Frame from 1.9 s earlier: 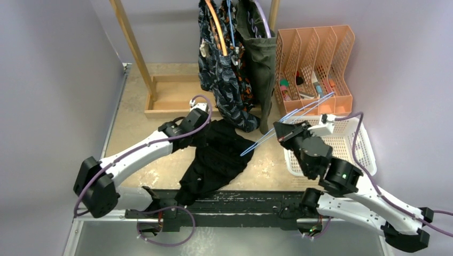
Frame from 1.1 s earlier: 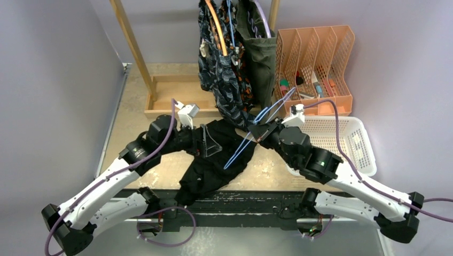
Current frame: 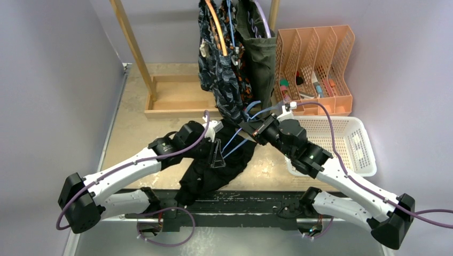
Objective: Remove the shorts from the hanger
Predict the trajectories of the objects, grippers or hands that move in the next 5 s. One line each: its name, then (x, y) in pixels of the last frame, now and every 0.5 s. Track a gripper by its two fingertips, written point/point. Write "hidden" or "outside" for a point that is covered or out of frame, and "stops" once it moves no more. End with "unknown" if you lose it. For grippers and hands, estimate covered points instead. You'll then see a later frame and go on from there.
blue wire hanger: (248, 127) (235, 130) (225, 131) (216, 136) (204, 138) (191, 121) (186, 96) (185, 77) (178, 63) (167, 52) (166, 40)
robot's left gripper: (221, 162)/(224, 164) (219, 164)/(220, 164) (204, 167)/(205, 167) (192, 171)/(193, 172) (182, 171)/(183, 171) (172, 155)/(173, 155) (172, 129)/(173, 129) (176, 106)/(177, 106) (178, 92)/(179, 92) (150, 84)/(151, 84) (164, 66)/(165, 66)
robot's right gripper: (241, 124)/(241, 124) (241, 123)/(242, 124) (251, 118)/(253, 121) (259, 120)/(261, 123) (258, 121)/(261, 125) (258, 121)/(261, 125) (259, 121)/(262, 125) (257, 121)/(262, 127) (260, 121)/(265, 127) stops

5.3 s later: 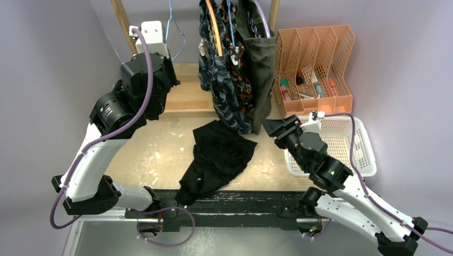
blue wire hanger: (172, 35) (160, 34) (166, 30) (170, 33) (160, 34) (157, 34) (159, 34) stops
robot's left gripper: (166, 60)/(167, 60) (151, 56)/(153, 56) (159, 49)/(160, 49) (171, 62)/(172, 62) (155, 66)/(157, 66) (150, 72)/(152, 71) (140, 92)/(158, 88) (149, 128)/(167, 121) (169, 145)/(185, 136) (143, 138)/(158, 125) (131, 140)/(146, 125)
robot's right gripper: (262, 120)/(268, 126) (262, 120)/(268, 127) (261, 120)/(267, 126) (262, 119)/(268, 126) (262, 119)/(268, 126) (262, 119)/(268, 126) (258, 121)/(265, 128) (239, 133)/(251, 137) (217, 158)/(236, 158) (208, 158)/(227, 155) (220, 157)/(228, 156)

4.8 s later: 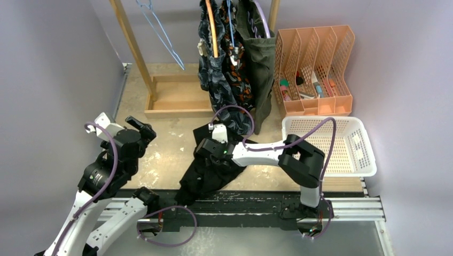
black shorts: (216, 161) (221, 164) (228, 161) (263, 141) (286, 121) (307, 103) (321, 97) (325, 116) (329, 134) (329, 147) (323, 149)
robot's left gripper: (133, 139)/(149, 125) (134, 140)/(149, 126) (144, 136)/(163, 126) (158, 132)/(176, 123) (160, 132)/(177, 123) (160, 132)/(178, 123) (161, 132)/(178, 123) (162, 132)/(179, 124) (163, 133)/(180, 124) stops
robot's right gripper: (213, 158)/(228, 155) (228, 159)/(229, 159) (240, 148)/(241, 148) (267, 126)/(268, 126) (289, 101)/(290, 102) (321, 76)/(322, 76) (343, 71)/(345, 71) (332, 111)/(333, 112) (371, 105)/(372, 106) (342, 129)/(351, 138) (347, 107)/(359, 119)

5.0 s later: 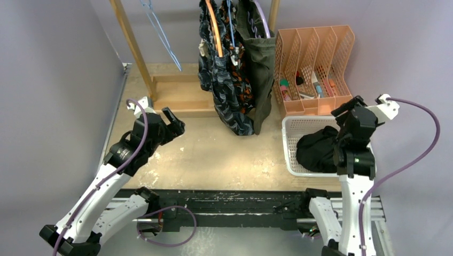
robot's left gripper: (166, 132)/(183, 123) (163, 133)/(180, 124) (154, 125)/(177, 119) (135, 132)/(159, 123) (134, 135)/(158, 126) (133, 135)/(156, 126) (132, 135)/(156, 125) (134, 135)/(158, 126) (137, 134)/(161, 126) stops
robot's right gripper: (344, 104)/(357, 116) (292, 107)/(302, 106) (227, 113)/(238, 105) (228, 59)/(249, 53) (210, 61)/(227, 54) (208, 60)/(227, 53) (215, 58)/(220, 56) (223, 47)/(226, 46) (222, 48)/(225, 48) (212, 46)/(224, 43) (208, 35)/(221, 31)

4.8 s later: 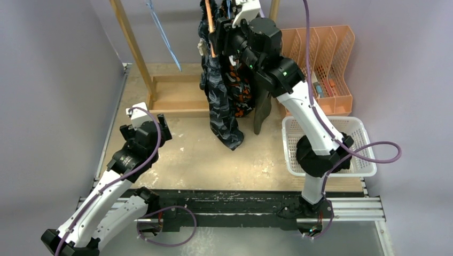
orange hanger: (211, 25) (207, 25) (205, 25) (204, 25) (204, 25) (205, 23) (206, 28) (208, 53) (217, 86) (223, 113) (221, 123)
dark grey patterned shorts: (217, 81) (215, 82) (215, 82) (215, 82) (216, 81) (219, 78) (222, 77) (221, 89) (224, 104) (224, 114) (222, 115)
robot's left gripper: (138, 134)/(162, 127) (136, 134)/(160, 126) (133, 134)/(157, 126) (133, 134)/(157, 126) (134, 134)/(157, 126) (135, 134)/(159, 126) (136, 134)/(159, 126) (135, 134)/(158, 126) (137, 134)/(160, 126) (159, 129)/(180, 126) (184, 124)/(201, 133)
robot's right gripper: (210, 34)/(225, 30) (201, 31)/(214, 28) (196, 30)/(208, 29) (199, 29)/(206, 29) (201, 29)/(203, 29) (201, 23)/(202, 23) (203, 26)/(204, 26) (209, 53)/(210, 53) (218, 84)/(219, 84) (227, 117)/(227, 116) (223, 125)/(224, 125)

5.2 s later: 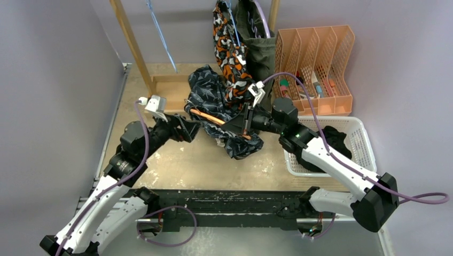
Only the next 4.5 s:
orange hanger: (219, 124) (219, 123) (219, 126) (219, 127) (217, 130) (211, 126) (201, 118) (192, 119) (185, 126) (185, 129)
dark grey patterned shorts: (220, 115) (220, 115) (220, 115) (219, 115) (218, 117) (216, 118) (210, 118) (203, 122) (200, 127) (202, 131)
robot's left gripper: (185, 117)/(202, 122) (191, 106)/(203, 104) (199, 108)/(203, 107) (197, 111)/(204, 111) (199, 116)/(201, 116) (187, 113)/(189, 113) (168, 104)/(170, 104) (164, 107)/(166, 107) (156, 114)/(159, 114) (155, 115)/(157, 114)
robot's right gripper: (222, 126)/(222, 126) (220, 125)/(221, 125) (220, 127)/(221, 127) (220, 128)/(220, 128) (219, 130)/(220, 130) (220, 122)/(224, 119) (236, 115)/(246, 111) (238, 114)/(250, 112) (223, 130)/(235, 128) (222, 124)/(234, 123)

